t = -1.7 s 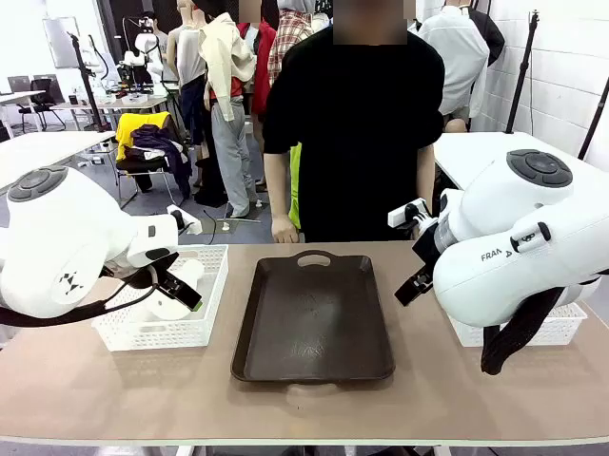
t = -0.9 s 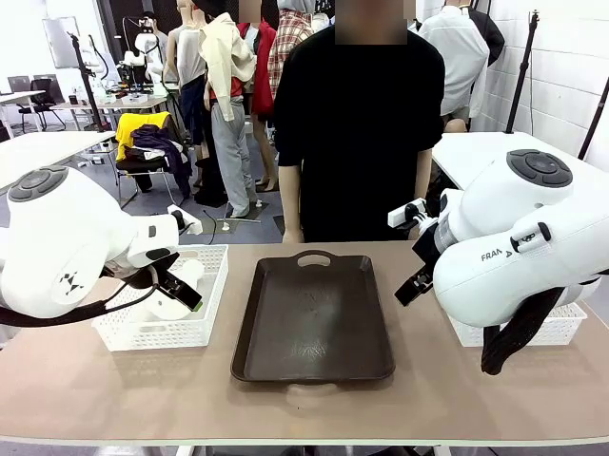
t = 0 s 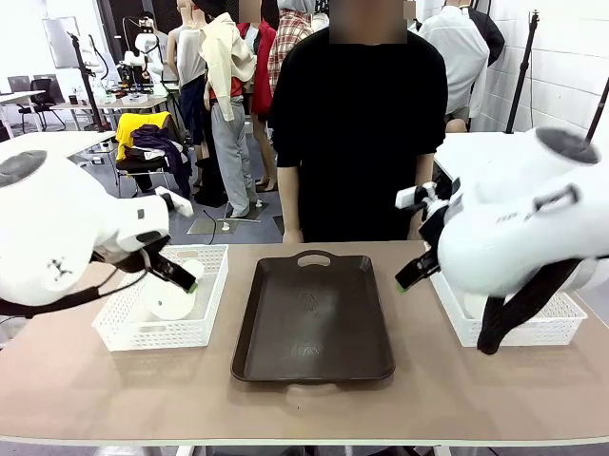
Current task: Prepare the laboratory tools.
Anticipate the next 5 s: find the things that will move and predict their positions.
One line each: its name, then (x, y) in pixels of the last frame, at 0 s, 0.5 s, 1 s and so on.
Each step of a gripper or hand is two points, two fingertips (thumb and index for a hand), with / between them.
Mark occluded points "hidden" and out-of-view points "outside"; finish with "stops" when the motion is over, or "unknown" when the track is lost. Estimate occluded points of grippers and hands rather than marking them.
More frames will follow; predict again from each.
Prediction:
hand on the right: (408, 244)/(413, 254) (411, 244)/(415, 254) (412, 245)/(416, 255) (409, 247)/(413, 256) (410, 245)/(414, 255) (430, 231)/(438, 232) (449, 213)/(469, 227) (451, 208)/(472, 237) (448, 204)/(469, 235) (445, 199)/(467, 232) (447, 197)/(468, 230)
robot's left gripper: (193, 293)/(162, 276) (169, 232)/(141, 231) (106, 226)/(107, 247) (88, 227)/(99, 259) (72, 235)/(86, 269) stops
robot's right gripper: (434, 271)/(400, 290) (466, 233)/(435, 233) (513, 232)/(503, 207) (531, 247)/(527, 213) (532, 250)/(529, 215) (534, 251)/(531, 217) (534, 252)/(531, 218) (534, 252)/(531, 218) (534, 253)/(531, 218) (541, 241)/(533, 209) (540, 213)/(504, 201)

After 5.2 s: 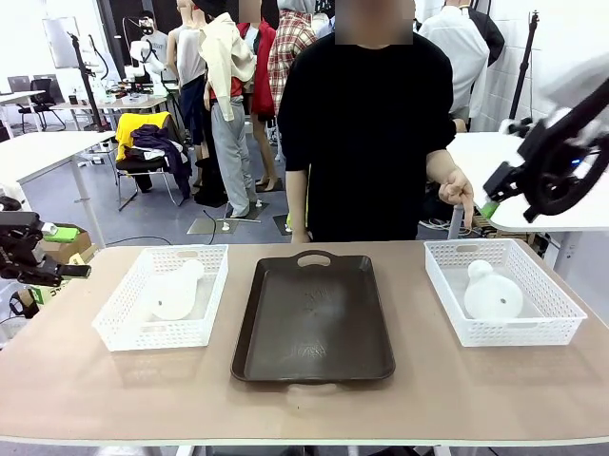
translucent white conical flask: (492, 292) (492, 292) (492, 292) (492, 292) (494, 292) (495, 292) (497, 292) (499, 292) (499, 292) (499, 292) (504, 283)
hand on the right: (448, 196)/(468, 229) (446, 197)/(465, 227) (442, 197)/(461, 226) (436, 201)/(451, 231) (430, 216)/(440, 239) (423, 232)/(430, 247) (418, 244)/(422, 254) stops
robot's right gripper: (525, 222)/(485, 217) (507, 243)/(465, 242) (509, 257)/(467, 253) (502, 270)/(461, 264) (502, 276)/(461, 270) (496, 279)/(467, 276) (497, 278)/(473, 276) (497, 278)/(474, 276) (497, 278)/(474, 276) (497, 278)/(474, 276) (501, 268)/(477, 266)

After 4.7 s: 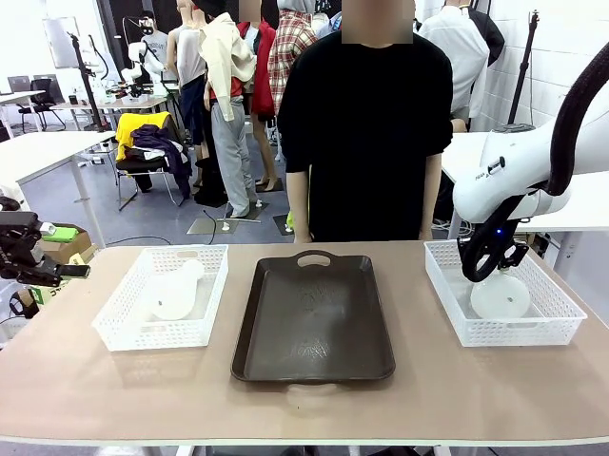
translucent white conical flask: (499, 292) (508, 277) (518, 262) (528, 247) (528, 247) (528, 248) (524, 244) (481, 213) (400, 180) (370, 193) (366, 200)
hand on the left: (312, 249)/(305, 259) (318, 235)/(309, 244) (323, 221)/(313, 228) (328, 207)/(317, 213) (327, 207)/(308, 219) (327, 215)/(303, 236) (326, 214)/(300, 236) (325, 216)/(300, 238) (308, 211)/(285, 224) (278, 190)/(258, 165) (273, 179)/(253, 133)
robot's right gripper: (497, 278)/(474, 276) (509, 250)/(484, 250) (520, 230)/(493, 228) (519, 231)/(493, 228) (519, 231)/(493, 229) (519, 231)/(493, 229) (519, 231)/(493, 229) (468, 183)/(444, 186) (372, 143)/(354, 150) (335, 172)/(320, 182) (334, 173)/(320, 184)

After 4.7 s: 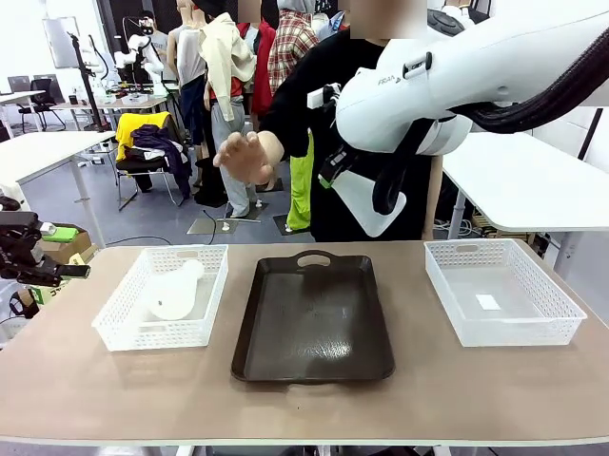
hand on the left: (269, 180)/(252, 136) (275, 178)/(254, 131) (282, 175)/(256, 126) (286, 173)/(258, 123) (274, 185)/(254, 130) (249, 207)/(225, 150) (256, 209)/(218, 165) (258, 217)/(224, 180) (257, 223)/(232, 192) (256, 224)/(240, 202) (276, 211)/(235, 223)

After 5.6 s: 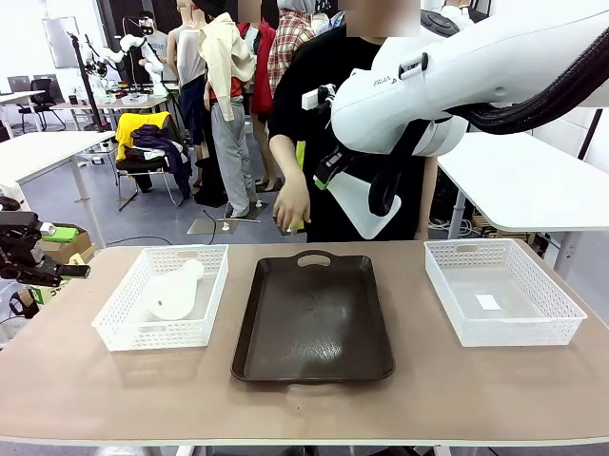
translucent white conical flask: (363, 201) (320, 198) (272, 153) (310, 209) (305, 225) (299, 241) (295, 256) (296, 264) (299, 269) stops
hand on the left: (308, 221)/(292, 233) (308, 237)/(298, 231) (284, 237)/(274, 237) (280, 240)/(269, 241) (279, 243)/(269, 247) (278, 246)/(269, 252) (276, 247)/(268, 256) (272, 248)/(264, 257) (269, 249)/(261, 259) (271, 252)/(264, 262) (276, 255)/(269, 264)
hand on the right: (414, 245)/(419, 255) (404, 243)/(409, 253) (398, 243)/(402, 253) (390, 247)/(395, 256) stops
robot's right gripper: (334, 174)/(320, 184) (291, 164)/(278, 175) (256, 117)/(246, 127) (297, 172)/(290, 183) (295, 163)/(288, 175) (287, 201)/(283, 211) (285, 218)/(281, 228) (285, 229)/(281, 239) (289, 228)/(284, 240) (300, 232)/(294, 247) (310, 220)/(302, 237)

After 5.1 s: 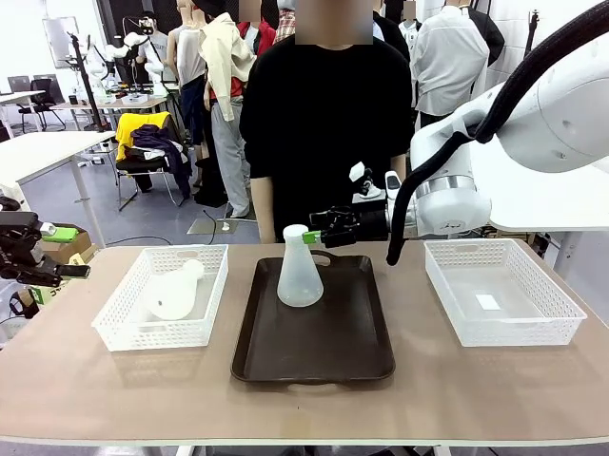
hand on the left: (277, 256)/(270, 265) (278, 256)/(271, 266) (278, 256)/(271, 266) (278, 256)/(271, 266) (279, 252)/(272, 261) (282, 244)/(273, 253) (266, 232)/(247, 242) (244, 219)/(215, 230) (232, 212)/(196, 223) (233, 213)/(199, 226) (235, 214)/(200, 228)
hand on the right: (388, 244)/(393, 254) (388, 244)/(393, 254) (390, 244)/(394, 254) (390, 245)/(395, 254) (391, 245)/(396, 254) (393, 244)/(397, 254) (403, 244)/(408, 253) (415, 243)/(420, 253) (422, 244)/(427, 253) stops
robot's left gripper: (73, 238)/(86, 272) (73, 238)/(86, 272) (73, 238)/(86, 272) (73, 238)/(86, 272) (73, 238)/(86, 272) (73, 238)/(86, 272) (73, 238)/(86, 272) (73, 238)/(86, 272) (73, 238)/(86, 272) (73, 238)/(86, 272) (76, 224)/(83, 255)
robot's right gripper: (310, 220)/(302, 236) (310, 224)/(303, 241) (314, 222)/(307, 238) (381, 201)/(371, 217) (420, 191)/(408, 205) stops

